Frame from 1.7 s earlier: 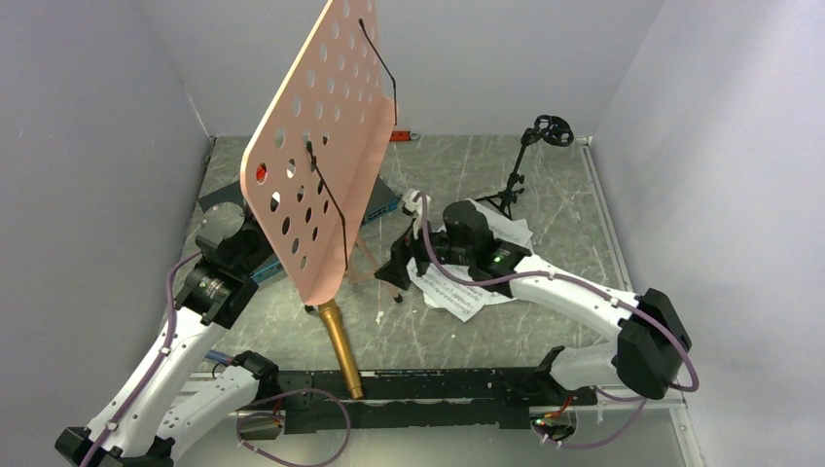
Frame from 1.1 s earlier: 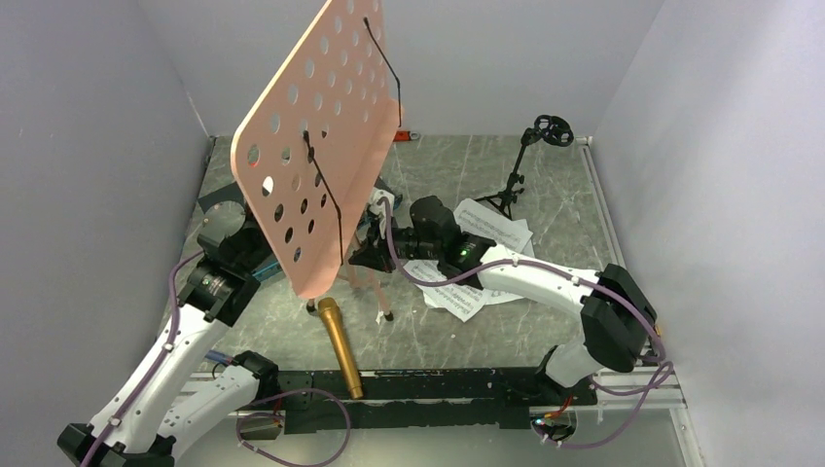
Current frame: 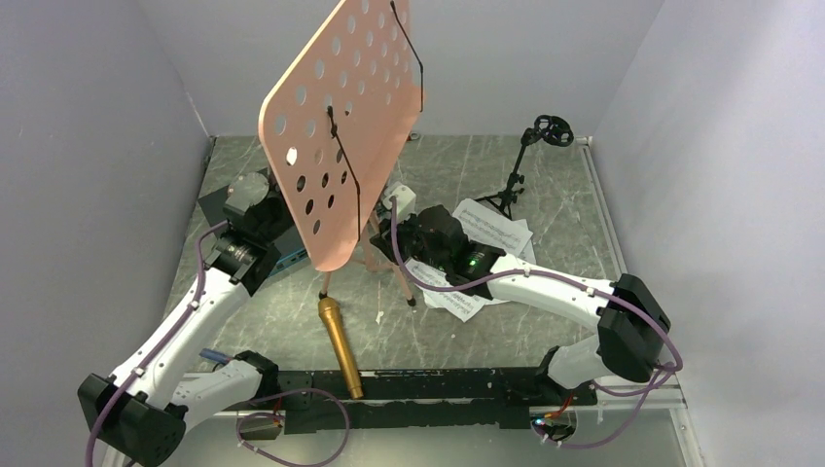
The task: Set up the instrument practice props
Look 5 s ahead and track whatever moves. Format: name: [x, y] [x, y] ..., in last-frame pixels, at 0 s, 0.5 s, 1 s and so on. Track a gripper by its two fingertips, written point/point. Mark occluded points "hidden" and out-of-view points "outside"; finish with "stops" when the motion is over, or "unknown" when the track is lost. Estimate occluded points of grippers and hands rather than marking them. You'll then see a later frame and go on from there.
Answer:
pink perforated music stand: [347, 132] [357, 128] [369, 125] [382, 125] [393, 117] [392, 107] [387, 101] stops
robot's left gripper: [363, 166]/[367, 170] [373, 161]/[377, 165] [382, 157]/[386, 162] [401, 156]/[404, 161] [416, 147]/[419, 152] [413, 133]/[416, 138] [407, 128]/[410, 132] [369, 96]/[387, 117] [349, 122]/[380, 145] [330, 190]/[362, 203] [328, 202]/[360, 212]
robot's right gripper: [373, 237]/[377, 234] [380, 240]/[384, 237] [398, 243]/[403, 240] [416, 253]/[421, 250] [421, 249]/[426, 247] [417, 244]/[422, 242] [412, 240]/[418, 239] [413, 239]/[419, 237] [413, 240]/[418, 238] [413, 240]/[418, 238] [414, 260]/[435, 251]

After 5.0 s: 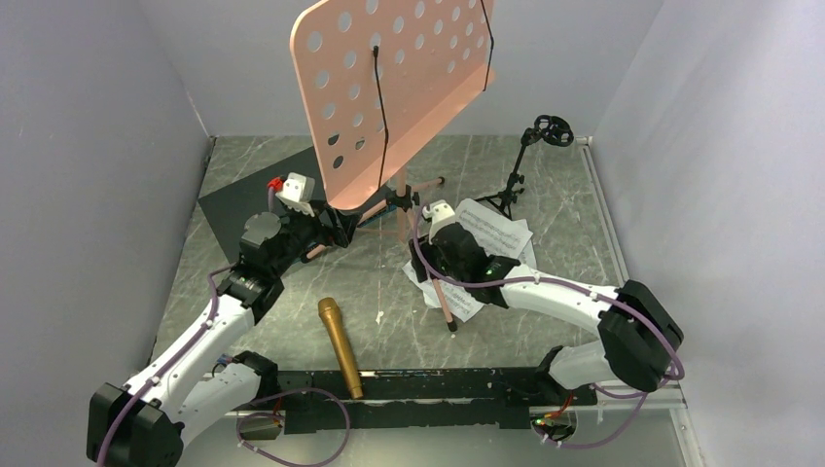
pink perforated music stand: [391, 101] [391, 101] [391, 101] [390, 101] [390, 101] [390, 101] [389, 99] [388, 94] [388, 88] [389, 84] [390, 81]
robot's left gripper: [328, 202]/[360, 212] [323, 207]/[355, 217] [307, 212]/[341, 219] [281, 208]/[315, 232] [302, 169]/[332, 203] [318, 146]/[348, 174] [289, 147]/[323, 168] [276, 151]/[313, 165] [252, 151]/[294, 155] [244, 147]/[287, 144] [236, 142]/[283, 138]

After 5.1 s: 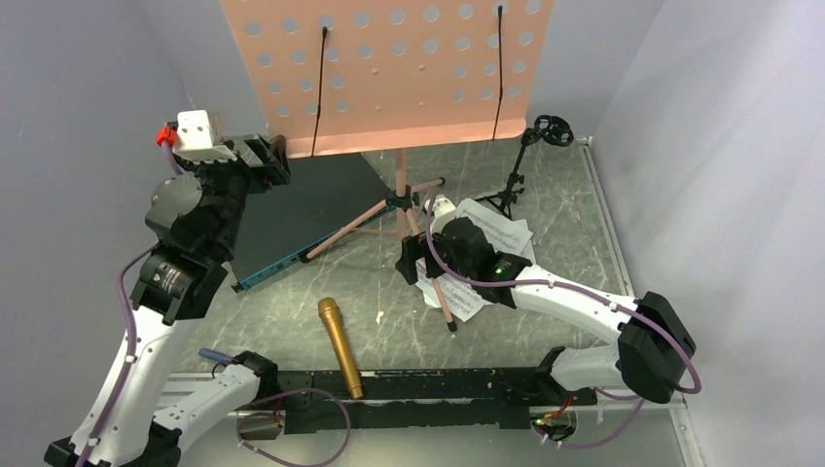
robot's left gripper: [233, 140]/[281, 135] [227, 137]/[275, 130] [219, 146]/[268, 143] [233, 196]/[277, 193] [280, 246]/[316, 241] [329, 255]/[359, 252] [341, 255]/[367, 254] [336, 258]/[363, 258] [325, 253]/[355, 252] stops
robot's right gripper: [397, 264]/[428, 249] [397, 264]/[428, 249] [397, 263]/[428, 249] [397, 262]/[428, 247] [409, 249]/[438, 238] [433, 240]/[453, 238] [443, 239]/[466, 242] [480, 242]/[509, 253] [504, 243]/[528, 262] [501, 240]/[515, 259] [495, 241]/[501, 252]

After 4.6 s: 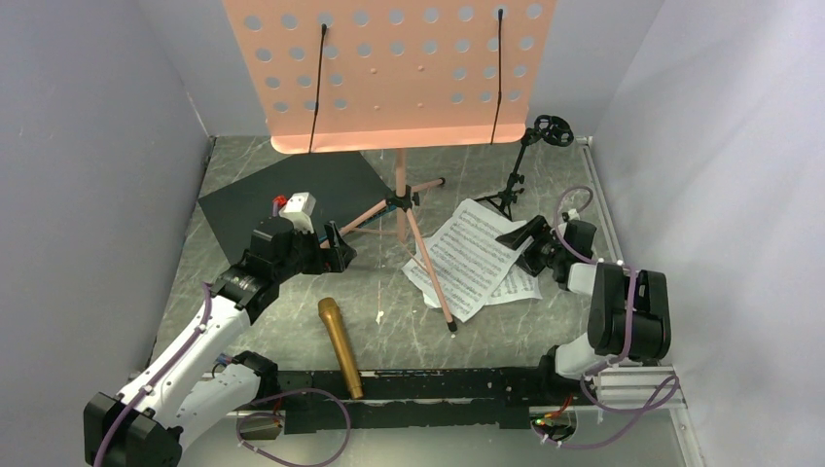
sheet music page: [467, 257] [472, 246] [476, 236] [482, 229] [472, 235] [452, 244] [435, 244] [414, 255] [395, 261] [383, 255] [380, 241]
robot's left gripper: [324, 252]/[354, 252] [324, 252]/[355, 253] [325, 252]/[355, 253] [331, 250]/[359, 252] [339, 244]/[365, 249] [348, 242]/[372, 251] [343, 239]/[365, 253] [342, 232]/[361, 262] [350, 226]/[368, 259] [355, 238]/[364, 266] [358, 240]/[364, 265]
robot's right gripper: [498, 238]/[510, 256] [493, 243]/[496, 248] [497, 233]/[497, 233] [512, 203]/[512, 204] [498, 206]/[498, 207] [464, 231]/[464, 231] [443, 252]/[443, 251] [442, 248]/[442, 247] [430, 257]/[430, 257] [422, 235]/[422, 235] [422, 224]/[422, 224]

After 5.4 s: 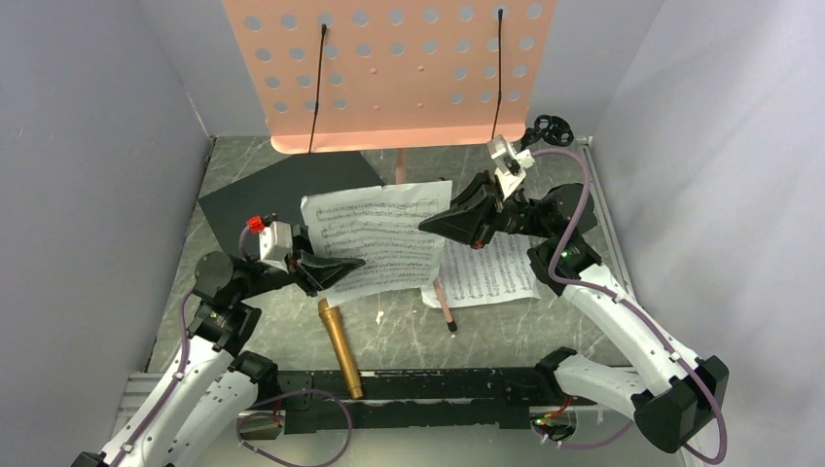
sheet music page: [378, 241] [382, 250] [374, 236] [370, 190] [366, 139] [364, 97] [364, 87] [365, 77] [366, 66] [368, 54] [374, 41]
robot's left gripper: [363, 250]/[365, 258] [366, 254]/[366, 254] [360, 244]/[360, 244] [356, 221]/[356, 221] [350, 161]/[350, 161] [356, 116]/[356, 116] [353, 107]/[353, 107] [356, 91]/[356, 91] [359, 81]/[359, 81] [360, 69]/[360, 69] [364, 54]/[364, 54]
robot's right gripper: [419, 223]/[419, 223] [417, 226]/[417, 218] [426, 209]/[438, 172] [445, 170]/[471, 137] [468, 130]/[502, 108] [485, 102]/[512, 90] [486, 91]/[507, 83] [484, 78]/[502, 71] [491, 72]/[493, 71] [492, 73]/[493, 72] [495, 78]/[496, 78]

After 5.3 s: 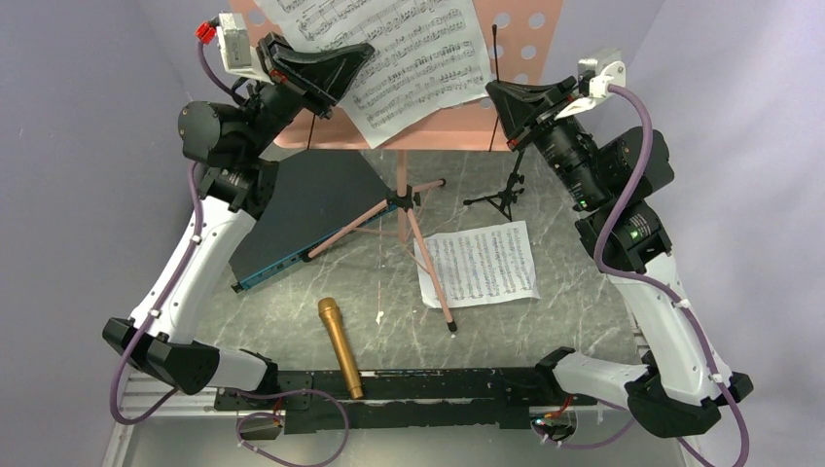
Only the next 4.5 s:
sheet music page: [382, 31] [397, 36] [430, 45] [452, 59] [436, 62] [441, 66] stops
robot's left gripper: [371, 44]/[371, 44] [393, 48]/[393, 48] [424, 60]/[424, 60] [427, 59]/[432, 71] [406, 62]/[414, 76] [419, 62]/[419, 62] [431, 56]/[436, 65] [418, 61]/[431, 85] [405, 85]/[412, 94] [412, 85]/[412, 85]
robot's right gripper: [491, 81]/[493, 81] [485, 82]/[486, 82] [481, 83]/[483, 83] [481, 84]/[482, 83] [481, 84]/[482, 83] [481, 84]/[482, 83] [480, 84]/[482, 84] [473, 91]/[482, 86] [473, 92]/[481, 87] [476, 91]/[477, 91]

